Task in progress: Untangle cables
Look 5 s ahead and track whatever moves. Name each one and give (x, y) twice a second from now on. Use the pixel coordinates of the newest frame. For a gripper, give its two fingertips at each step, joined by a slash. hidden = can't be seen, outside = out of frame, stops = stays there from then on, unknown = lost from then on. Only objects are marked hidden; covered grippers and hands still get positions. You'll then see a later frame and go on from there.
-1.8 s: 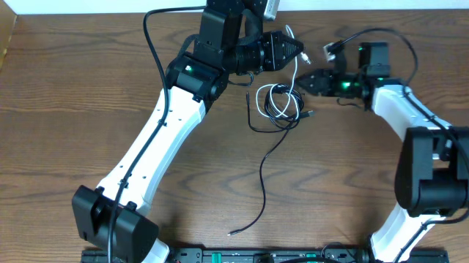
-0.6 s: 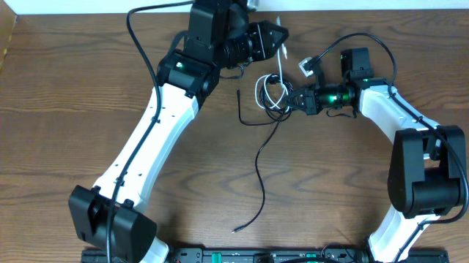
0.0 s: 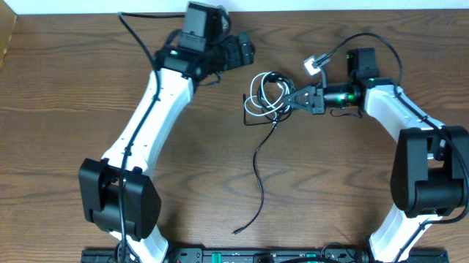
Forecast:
white cable: (265, 96) (274, 93) (280, 90) (272, 93) (263, 86) (257, 84) (263, 99) (266, 105) (267, 106) (268, 104) (269, 84)
black cable: (270, 118) (275, 113) (280, 110) (277, 116) (273, 117) (274, 117) (277, 117) (279, 118) (280, 118) (281, 118) (286, 107)
robot's left gripper: (223, 57)/(253, 49) (243, 75)/(262, 73) (262, 84)/(275, 83) (253, 76)/(254, 76) (226, 48)/(227, 47) (203, 42)/(204, 42) (222, 72)/(243, 71) (235, 82)/(258, 76) (288, 101)/(302, 96) (295, 107)/(298, 106) (304, 90)/(305, 90)
robot's right gripper: (285, 99)/(285, 99) (295, 93)/(295, 93) (295, 93)/(295, 93) (292, 100)/(292, 99) (294, 103)/(294, 103) (298, 104)/(298, 104) (298, 103)/(298, 103) (299, 103)/(299, 103) (302, 103)/(302, 103) (300, 103)/(300, 103) (310, 105)/(310, 105)

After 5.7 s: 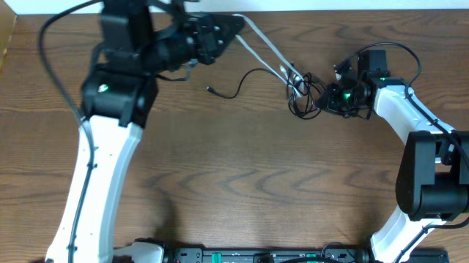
white cable: (271, 56) (244, 57) (216, 59) (197, 61) (195, 60) (194, 63) (170, 70) (141, 77) (165, 77) (190, 78) (214, 79)
black cable: (292, 92) (273, 104) (253, 116) (242, 123) (236, 126) (231, 125) (254, 109) (283, 88) stops
robot's left gripper: (237, 20)/(238, 20) (180, 2)/(181, 2) outside outside outside outside outside outside outside (190, 8)/(191, 6) (218, 15)/(219, 13)
robot's right gripper: (318, 104)/(318, 104) (324, 106)/(324, 106) (300, 99)/(318, 99) (246, 119)/(258, 108) (241, 127)/(242, 126) (235, 130)/(237, 129) (293, 92)/(295, 91) (275, 87)/(298, 76) (246, 87)/(257, 62) (220, 113)/(223, 82) (205, 105)/(211, 74)

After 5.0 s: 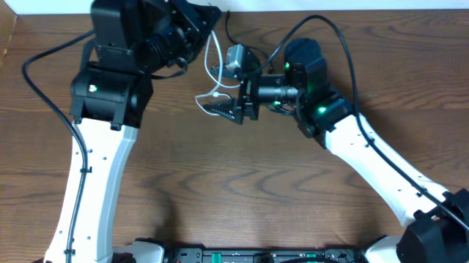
white cable: (214, 79) (208, 82) (203, 85) (204, 79) (213, 77) (216, 79) (218, 79) (225, 83) (271, 68) (352, 36) (433, 44)
robot's left gripper: (218, 15)/(219, 13) (217, 13)/(218, 12) (199, 7)/(200, 6) (192, 6)/(193, 4) (208, 9)/(208, 8) (209, 10)/(210, 8) (212, 11)/(213, 9) (221, 17)/(224, 10) (164, 50)/(193, 21) (155, 53)/(192, 34) (154, 58)/(192, 39)
robot's right gripper: (205, 105)/(211, 74) (214, 77)/(214, 77) (206, 92)/(213, 74) (221, 97)/(224, 72) (204, 100)/(203, 80) (218, 80)/(218, 79) (236, 86)/(235, 68) (228, 80)/(228, 80) (272, 44)/(272, 44) outside outside

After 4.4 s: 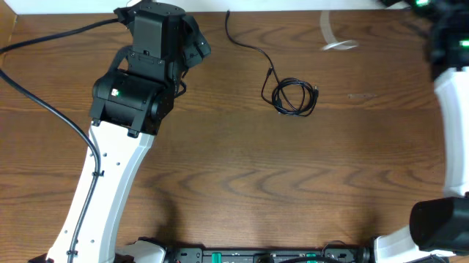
white cable: (333, 35) (429, 40) (452, 60) (464, 71) stops
black cable: (287, 89) (287, 89) (287, 89) (287, 89) (287, 89) (287, 89) (287, 89) (284, 89) (273, 91) (262, 92) (254, 92)
robot's left gripper: (156, 51)/(192, 31) (154, 58)/(192, 39) (163, 59)/(200, 41) (175, 58)/(211, 43) (236, 70)/(266, 68) (261, 81)/(282, 75) (275, 86)/(291, 81) (272, 80)/(276, 79) (279, 70)/(280, 70) (274, 39)/(275, 39) (243, 35)/(244, 35)
robot's right gripper: outside outside outside outside (362, 31)/(376, 45) (322, 57)/(340, 65) (316, 69)/(333, 75) (316, 78)/(332, 84) (288, 71)/(300, 73) (280, 82)/(291, 83) (287, 73)/(296, 68)

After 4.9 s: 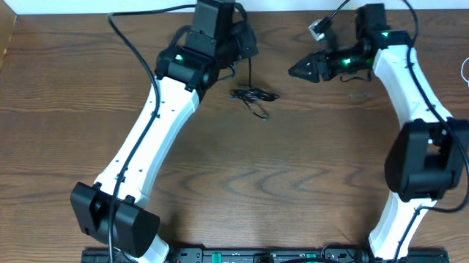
black cable: (254, 94) (254, 87) (252, 89) (261, 84) (285, 80) (296, 80) (302, 79) (303, 80) (302, 82) (308, 81) (303, 83)
robot's left gripper: (248, 37)/(249, 36) (239, 35)/(240, 33) (244, 36)/(244, 35) (249, 26)/(249, 25) (235, 25)/(236, 24) (211, 68)/(228, 59) (248, 73)/(270, 68) (288, 85)/(306, 80) (287, 86)/(289, 86) (292, 88)/(293, 88) (267, 83)/(269, 83)
robot's right gripper: (290, 71)/(298, 67) (269, 81)/(277, 68) (261, 95)/(267, 82) (250, 95)/(260, 87) (302, 91)/(302, 91) (301, 87)/(301, 87) (307, 88)/(307, 88) (309, 89)/(309, 89) (312, 89)/(312, 89) (328, 86)/(328, 86) (370, 85)/(374, 87)

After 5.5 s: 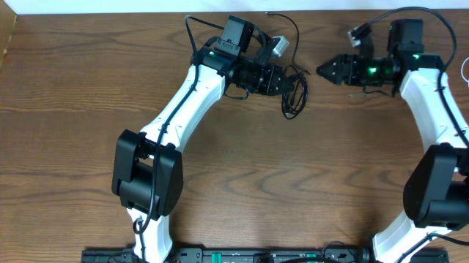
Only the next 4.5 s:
black cable: (295, 85) (286, 78) (285, 85) (270, 99) (250, 107) (257, 121) (257, 121) (257, 121) (258, 116) (268, 101)
robot's left gripper: (293, 88)/(293, 88) (289, 71)/(289, 71) (290, 78)/(291, 78) (281, 96)/(282, 96) (242, 107)/(253, 107) (237, 108)/(255, 109) (263, 111)/(280, 108) (261, 121)/(276, 117) (268, 121)/(270, 120) (276, 90)/(277, 90)
robot's right gripper: (315, 71)/(328, 72) (299, 80)/(313, 79) (294, 57)/(309, 55) (290, 62)/(309, 60) (284, 74)/(304, 75) (284, 74)/(304, 75) (304, 71)/(323, 76) (305, 72)/(324, 76) (305, 73)/(324, 78) (298, 73)/(316, 78)

